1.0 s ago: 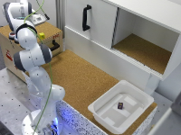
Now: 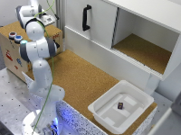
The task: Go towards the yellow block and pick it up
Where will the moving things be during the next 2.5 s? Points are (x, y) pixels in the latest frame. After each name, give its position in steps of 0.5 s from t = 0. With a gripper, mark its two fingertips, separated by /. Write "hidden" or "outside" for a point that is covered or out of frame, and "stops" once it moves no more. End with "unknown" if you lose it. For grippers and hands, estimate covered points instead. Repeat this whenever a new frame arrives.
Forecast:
gripper: (43, 28)/(35, 32) (48, 27)/(40, 30) (48, 29)/(40, 32) (48, 30)/(39, 33) (44, 31)/(41, 32) (45, 28)/(42, 29)

